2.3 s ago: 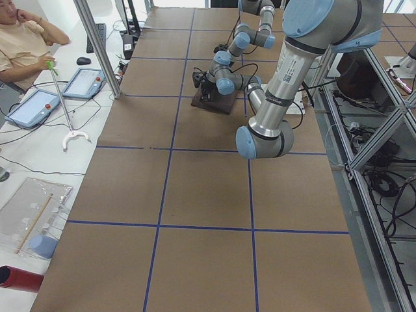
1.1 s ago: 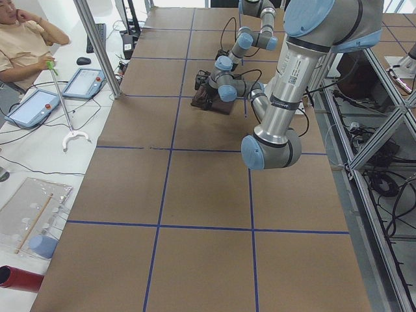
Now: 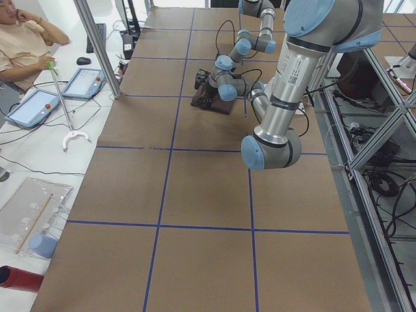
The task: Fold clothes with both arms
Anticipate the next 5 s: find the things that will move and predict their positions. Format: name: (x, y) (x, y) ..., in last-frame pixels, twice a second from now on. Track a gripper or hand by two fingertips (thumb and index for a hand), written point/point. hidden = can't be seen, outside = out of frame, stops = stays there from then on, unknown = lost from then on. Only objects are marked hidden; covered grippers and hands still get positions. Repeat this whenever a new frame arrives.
robot's left gripper: (205, 109)/(206, 97) (205, 108)/(206, 96) (206, 108)/(207, 96) (204, 109)/(206, 97) (204, 109)/(205, 98) (203, 109)/(204, 97) (197, 109)/(197, 98) (183, 110)/(184, 99) (185, 105)/(186, 94) (193, 107)/(192, 96) (193, 107)/(191, 97)
robot's right gripper: (218, 87)/(219, 78) (204, 81)/(206, 71) (188, 71)/(193, 62) stops

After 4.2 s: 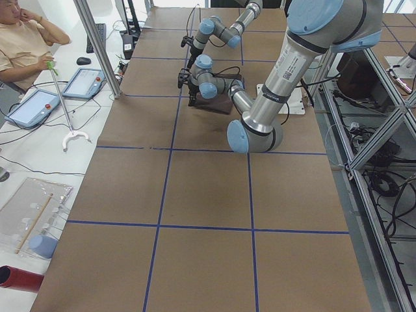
dark brown folded garment: (216, 93) (216, 93) (216, 93) (215, 95) (211, 97) stops
robot's left gripper: (190, 106)/(190, 94) (193, 107)/(192, 98) (193, 105)/(192, 98) (194, 104)/(193, 102) (191, 107)/(191, 106) (189, 113)/(188, 112) (185, 116)/(185, 109) (181, 116)/(184, 103) stops
robot's right gripper: (188, 71)/(191, 64) (188, 71)/(191, 64) (188, 71)/(192, 63) (188, 71)/(192, 63) (188, 71)/(192, 63) (188, 71)/(192, 63) (188, 70)/(192, 63) (196, 76)/(199, 68) (202, 80)/(202, 71) (199, 80)/(199, 71) (184, 76)/(186, 66)

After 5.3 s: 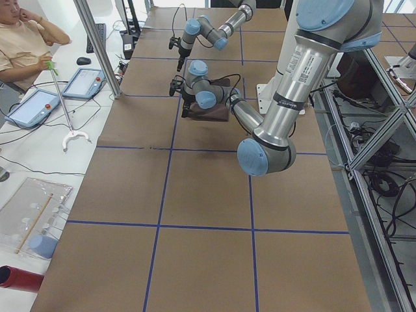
human hand on the right: (21, 19)/(19, 14) (21, 19)/(19, 14) (21, 19)/(19, 14) (28, 21)/(27, 16) (36, 23)/(36, 18) (44, 25)/(45, 20) (43, 23)/(43, 18) (42, 21)/(42, 17) (40, 19)/(40, 15) (33, 18)/(30, 14) (30, 16)/(24, 12)
robot's left gripper: (183, 117)/(186, 104) (184, 124)/(189, 111) (180, 148)/(189, 135) (179, 187)/(187, 170) (191, 211)/(196, 190) (198, 221)/(201, 199) (206, 227)/(208, 204) (202, 220)/(205, 197) stops
robot's right gripper: (179, 71)/(182, 62) (186, 44)/(186, 37) (194, 18)/(192, 12) (210, 14)/(208, 8) (215, 10)/(213, 5) (217, 6)/(216, 0) stops

